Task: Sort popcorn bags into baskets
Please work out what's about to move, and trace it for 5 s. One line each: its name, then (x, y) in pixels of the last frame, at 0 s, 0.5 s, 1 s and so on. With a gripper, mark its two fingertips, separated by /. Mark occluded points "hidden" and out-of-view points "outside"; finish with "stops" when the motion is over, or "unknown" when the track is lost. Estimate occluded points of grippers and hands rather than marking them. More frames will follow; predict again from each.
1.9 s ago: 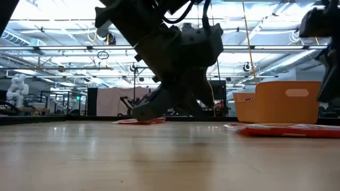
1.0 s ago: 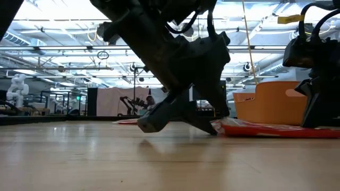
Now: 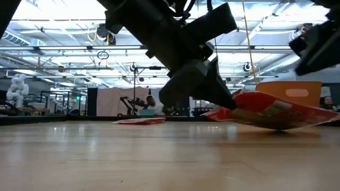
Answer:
red popcorn bag: (270, 110) (261, 109) (253, 107) (248, 107) (247, 106) (247, 104) (254, 100) (256, 71) (253, 36) (263, 26) (274, 28)
robot's left gripper: (232, 106)/(232, 106) (233, 105)/(233, 105) (236, 104)/(236, 104) (237, 104)/(237, 104) (236, 103)/(238, 103) (213, 78)/(231, 87) (182, 88)/(193, 102) (175, 97)/(183, 106) stops
robot's right gripper: (304, 79)/(293, 83) (298, 112)/(284, 105) (274, 114)/(265, 103) (265, 116)/(256, 105) (263, 116)/(262, 115) (263, 116)/(262, 115) (270, 113)/(269, 112) (266, 77)/(265, 77) (261, 33)/(261, 33) (266, 22)/(266, 22) (279, 30)/(278, 30)

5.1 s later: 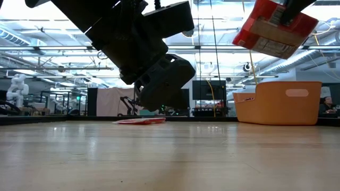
red popcorn bag: (276, 29) (276, 38) (287, 57) (286, 67) (285, 77) (283, 86) (279, 94) (276, 101) hidden hidden hidden
robot's left gripper: (177, 97)/(184, 106) (177, 97)/(184, 106) (177, 97)/(185, 105) (182, 95)/(190, 103) (182, 95)/(190, 103) (182, 95)/(190, 103) (182, 99)/(190, 107) stops
robot's right gripper: (278, 30)/(278, 30) (276, 36)/(276, 36) (288, 55)/(287, 54) (287, 72)/(286, 72) (280, 76)/(280, 76) (284, 80)/(284, 79) (288, 82)/(285, 80) (252, 77)/(252, 77) (256, 99)/(257, 99) (268, 98)/(268, 98) (265, 69)/(265, 69)

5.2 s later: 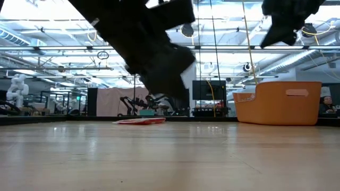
red popcorn bag: (140, 121) (140, 121) (140, 121) (140, 121) (140, 121) (140, 121) (140, 121) (144, 121) (152, 120) (178, 116) (190, 108)
robot's left gripper: (179, 90)/(187, 98) (126, 82)/(132, 89) (134, 85)/(141, 93) (145, 96)/(156, 104) (134, 112)/(144, 120) (134, 113)/(148, 121) (140, 111)/(156, 118) (142, 124)/(146, 126) (153, 117)/(153, 117) (162, 106)/(162, 106) (177, 92)/(177, 92)
robot's right gripper: (259, 54)/(259, 54) (238, 32)/(238, 32) (241, 61)/(241, 61) (241, 61)/(241, 61) (244, 61)/(244, 61) (244, 61)/(244, 61) (247, 74)/(247, 74) (241, 56)/(241, 56) (241, 58)/(241, 58) (225, 90)/(221, 85) (203, 114)/(198, 99)

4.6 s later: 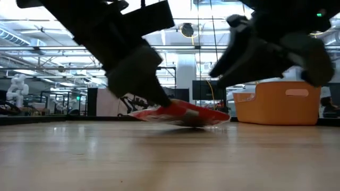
red popcorn bag: (181, 114) (192, 106) (191, 100) (194, 100) (214, 82) (238, 50) (254, 25) (257, 25) (255, 35) (253, 55) (255, 71)
robot's left gripper: (167, 103)/(167, 103) (183, 87)/(183, 87) (190, 74)/(190, 74) (178, 76)/(179, 76) (158, 74)/(171, 77) (156, 69)/(170, 72) (157, 70)/(168, 72) (158, 73)/(168, 75) (167, 72)/(175, 75) (186, 66)/(192, 70) (189, 73)/(194, 76)
robot's right gripper: (216, 93)/(211, 85) (201, 114)/(197, 100) (205, 119)/(202, 109) (209, 113)/(208, 111) (225, 92)/(224, 90) (250, 43)/(249, 42) (259, 29)/(258, 28) (261, 25)/(260, 25) (259, 29)/(259, 28) (257, 52)/(257, 51) (262, 72)/(261, 71)

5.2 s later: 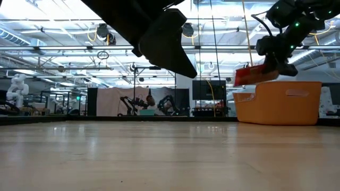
red popcorn bag: (257, 75) (257, 85) (258, 91) (258, 94) (258, 93) hidden hidden hidden hidden hidden hidden
robot's left gripper: (189, 73)/(194, 76) (192, 71)/(197, 74) (192, 71)/(197, 74) (193, 73)/(198, 75) (193, 73)/(198, 75) (194, 76)/(199, 78) (195, 78)/(200, 81) (196, 76)/(201, 78) (199, 73)/(204, 75) (199, 73)/(204, 75) (190, 46)/(195, 46)
robot's right gripper: (262, 74)/(261, 73) (263, 86)/(262, 85) (265, 93)/(263, 90) (267, 93)/(265, 89) (266, 81)/(264, 76) (271, 88)/(270, 86) (271, 104)/(271, 103) (262, 91)/(262, 91) (268, 108)/(268, 108) (262, 88)/(262, 88) (224, 34)/(224, 34)

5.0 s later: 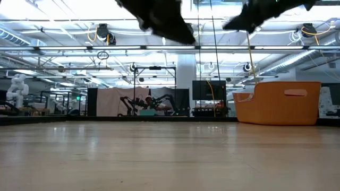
robot's left gripper: (190, 46)/(195, 46) (150, 36)/(153, 34) (138, 61)/(139, 60) (123, 61)/(123, 61) (101, 58)/(101, 58) (94, 54)/(94, 53) (89, 50)/(89, 50) (87, 55)/(87, 55) (87, 58)/(87, 57) (87, 54)/(86, 54) (83, 52)/(82, 52)
robot's right gripper: (224, 34)/(224, 34) (215, 26)/(215, 26) (231, 59)/(231, 59) (247, 69)/(247, 69) (255, 63)/(255, 63) (259, 63)/(259, 63) (262, 61)/(262, 61) (265, 51)/(265, 51) (269, 44)/(269, 44) (269, 58)/(269, 58) (269, 57)/(269, 57)

